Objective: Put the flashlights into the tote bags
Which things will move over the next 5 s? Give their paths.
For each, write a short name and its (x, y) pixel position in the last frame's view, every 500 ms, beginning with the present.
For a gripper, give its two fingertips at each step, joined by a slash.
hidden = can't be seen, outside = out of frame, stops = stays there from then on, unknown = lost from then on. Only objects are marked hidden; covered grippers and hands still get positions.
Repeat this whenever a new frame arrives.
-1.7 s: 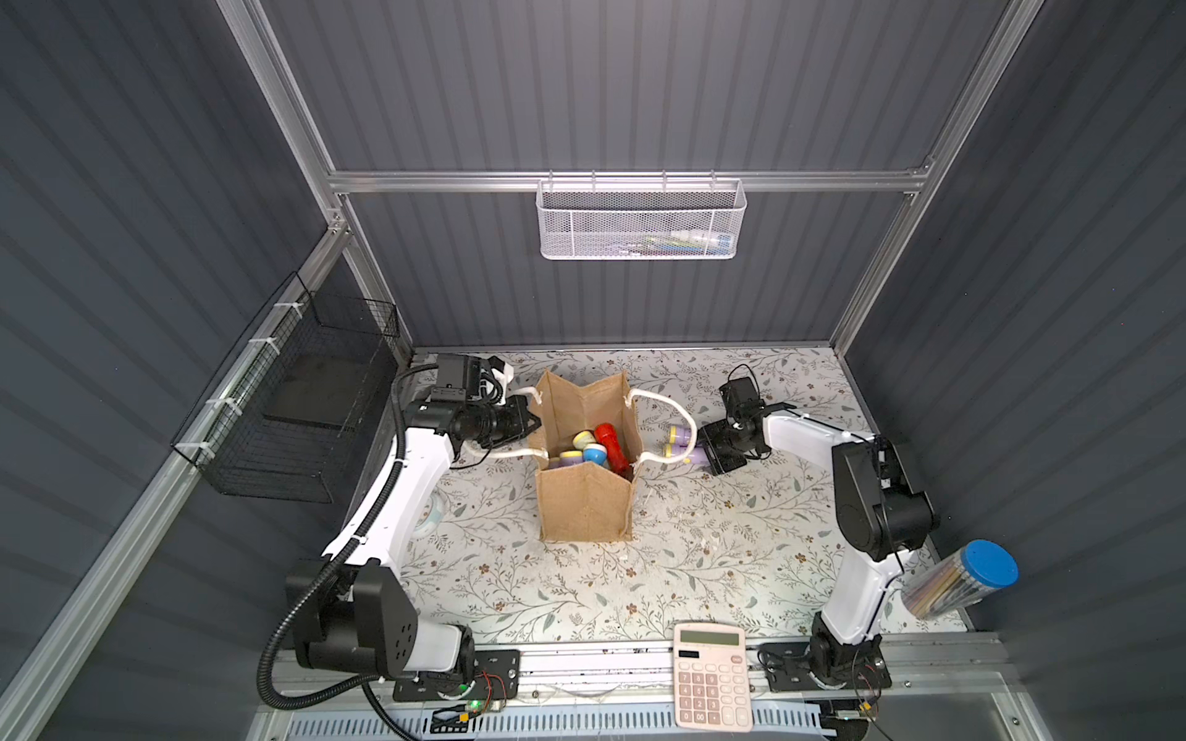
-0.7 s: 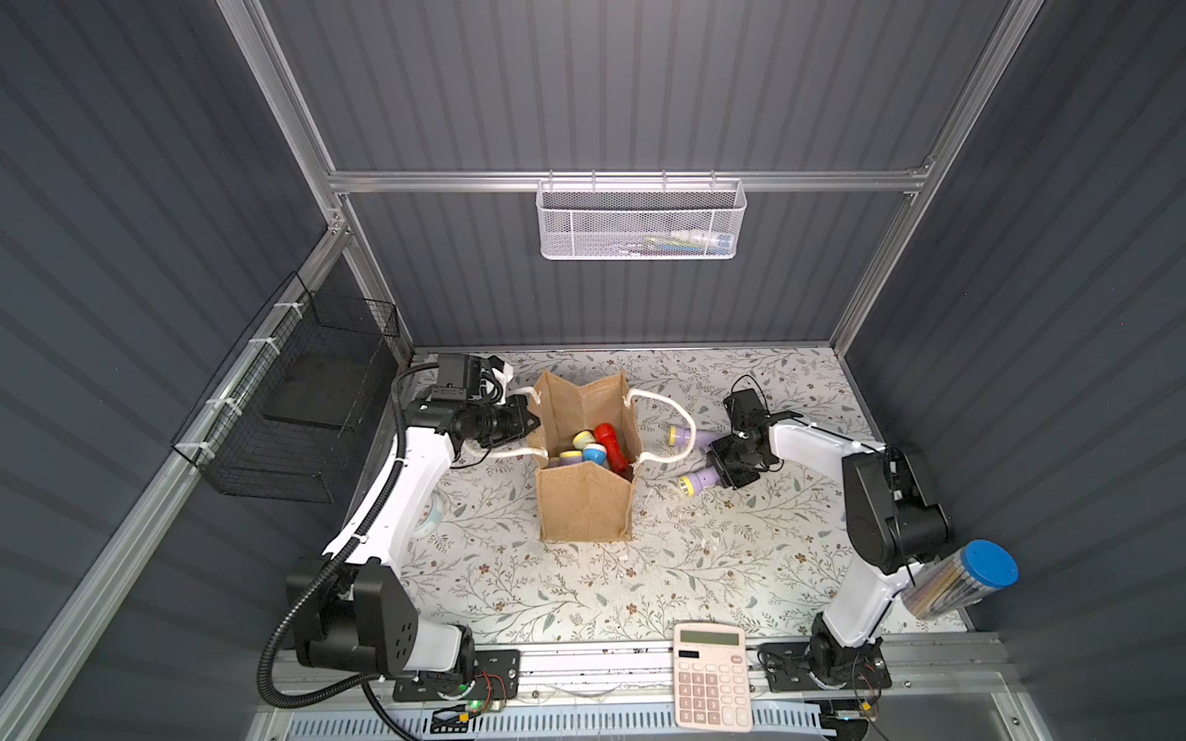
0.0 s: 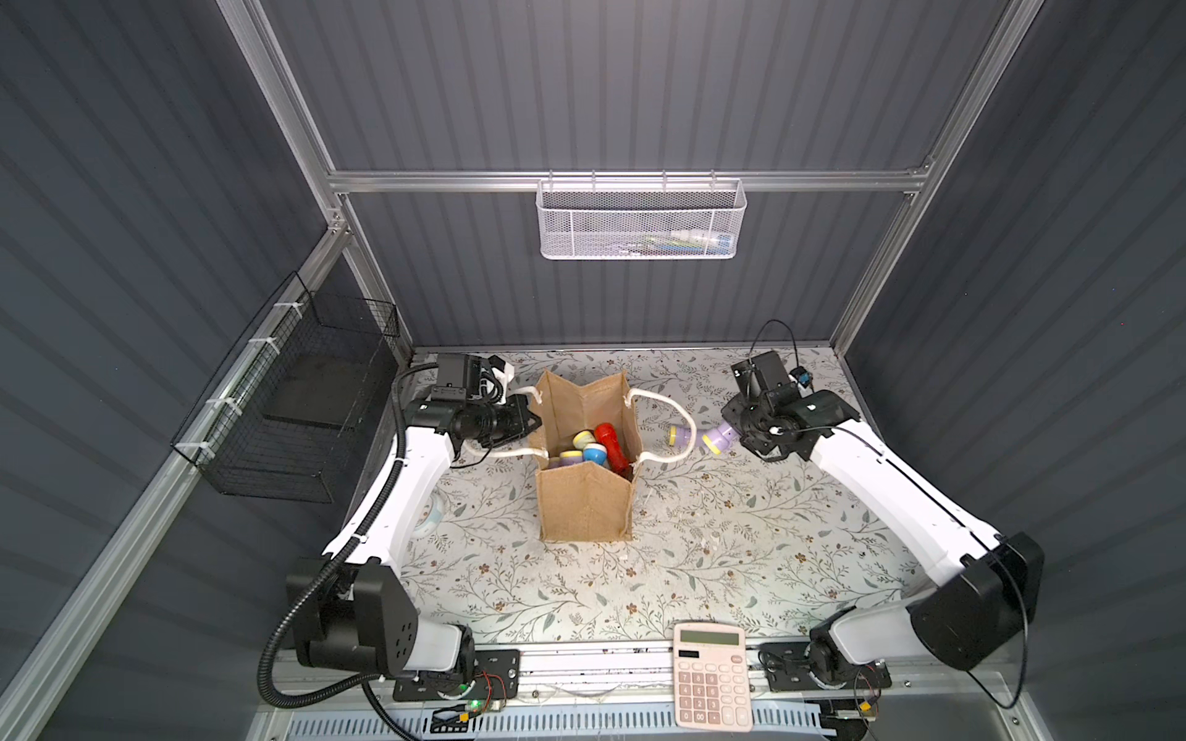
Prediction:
purple flashlight with yellow rim: (725, 435) (663, 417) (601, 400) (569, 431) (567, 454) hidden hidden hidden (560, 461) stops
right gripper: (726, 421)/(741, 441) (661, 399)/(674, 418) (596, 378)/(607, 394) (561, 408)/(574, 424) (557, 439)/(569, 452) (558, 457)/(571, 468) (555, 459)/(571, 470) (553, 458)/(574, 468) (571, 415)/(586, 430) (631, 388)/(649, 410) (704, 406)/(720, 442)

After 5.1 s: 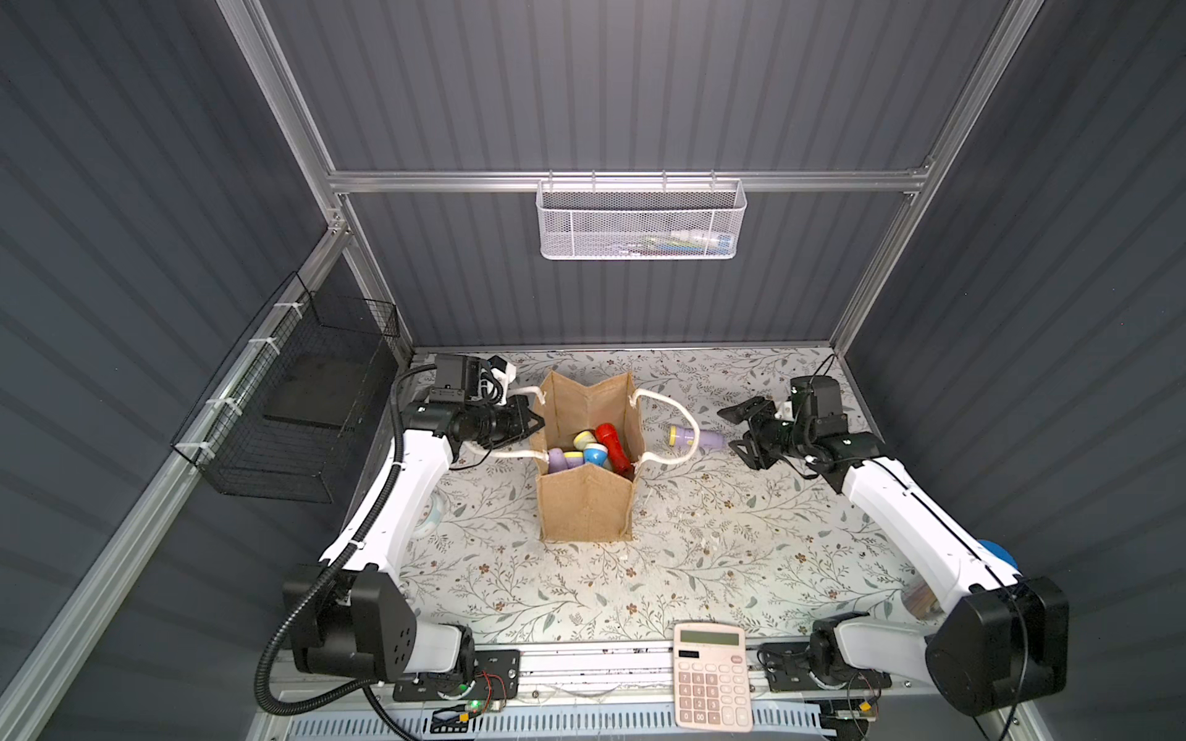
purple flashlight with yellow rim: (695, 437) (695, 437) (695, 437) (695, 438) (694, 442) (703, 441) (718, 423) (700, 394) (662, 383) (696, 368) (673, 366)
right gripper: (719, 411)/(734, 450) (738, 424)/(749, 465) (715, 419)/(726, 457) (700, 420)/(711, 454) (700, 426)/(710, 454) (711, 425)/(721, 449) (725, 405)/(738, 428) (703, 370)/(718, 389) (663, 360)/(676, 378) (693, 346)/(702, 365) (665, 346)/(673, 365)

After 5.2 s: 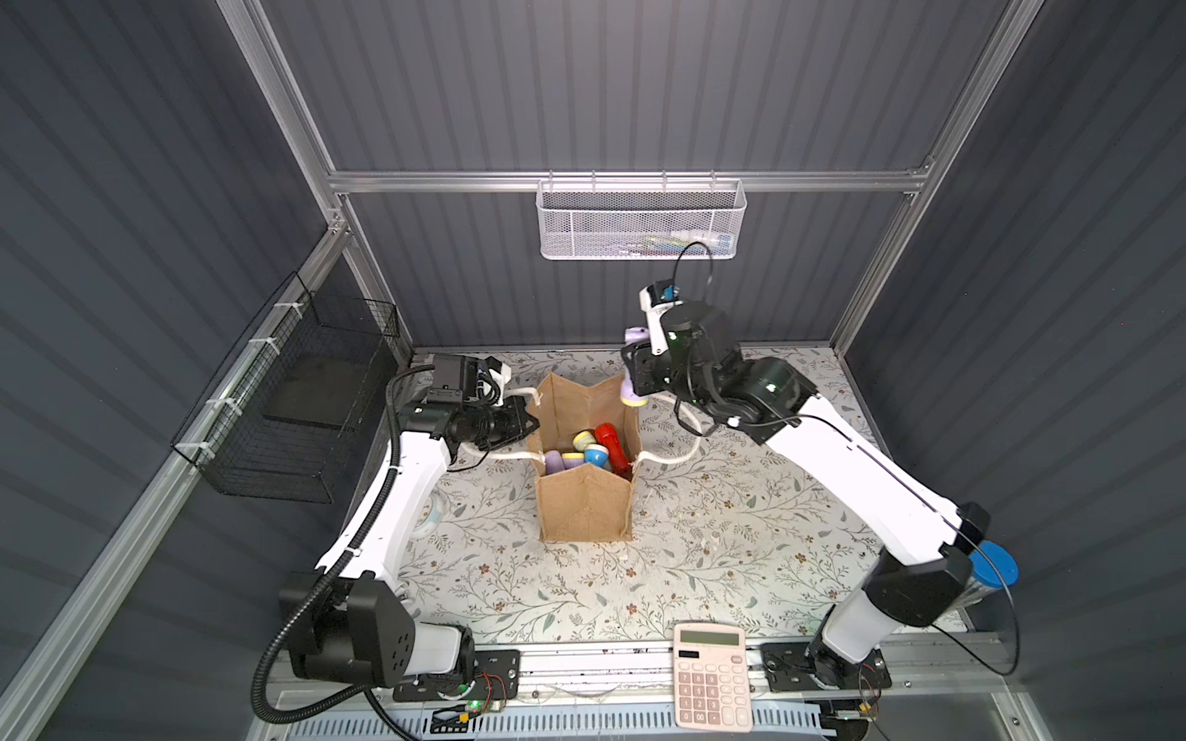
purple flashlight with yellow rim: (636, 369) hidden hidden (565, 459) stops
left gripper: (537, 426)/(537, 421) (538, 425)/(538, 420) (539, 424)/(539, 419) (539, 424)/(539, 419) (544, 424)/(542, 417) (550, 411)/(545, 396) (513, 378)/(508, 348) (474, 445)/(465, 422) (487, 461)/(482, 442) (501, 476)/(499, 458) (516, 484)/(515, 457)
right gripper: (625, 350)/(636, 369) (594, 395)/(606, 412) (564, 439)/(577, 455) (553, 444)/(568, 459) (592, 407)/(604, 426) (680, 406)/(691, 428) (734, 378)/(738, 400) (791, 417)/(788, 437) (788, 425)/(785, 449) (781, 435)/(778, 463) (761, 445)/(761, 481)

